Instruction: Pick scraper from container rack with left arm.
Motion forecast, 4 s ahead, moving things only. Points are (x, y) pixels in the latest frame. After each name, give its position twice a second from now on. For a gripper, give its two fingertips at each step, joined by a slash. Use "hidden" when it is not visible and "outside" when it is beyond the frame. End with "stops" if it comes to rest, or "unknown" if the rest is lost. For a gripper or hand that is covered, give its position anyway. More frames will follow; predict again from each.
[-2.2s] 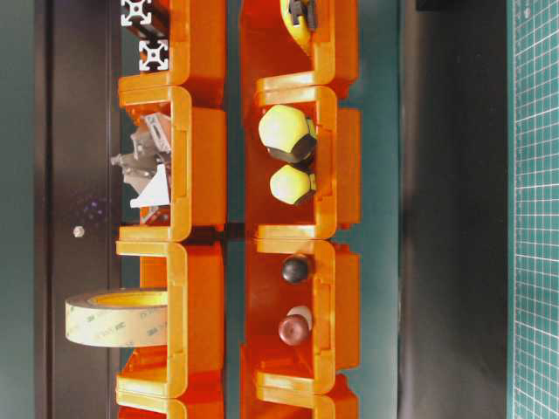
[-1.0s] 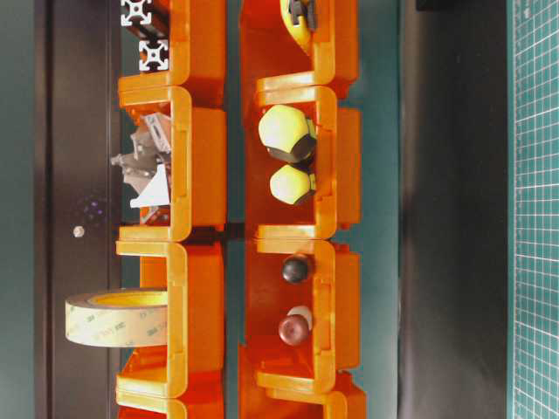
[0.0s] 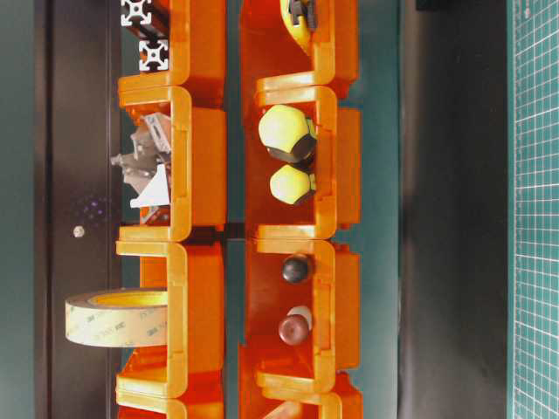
scraper with wooden handle: (283, 413) (248, 400) (254, 311) (287, 175) (339, 153) (384, 189) hidden hidden hidden
black two-finger gripper: outside outside outside (165, 167)/(195, 181) (222, 174)/(253, 190) (284, 205)/(320, 223) (268, 215)/(349, 257) (227, 279)/(334, 323) (178, 404)/(279, 417)

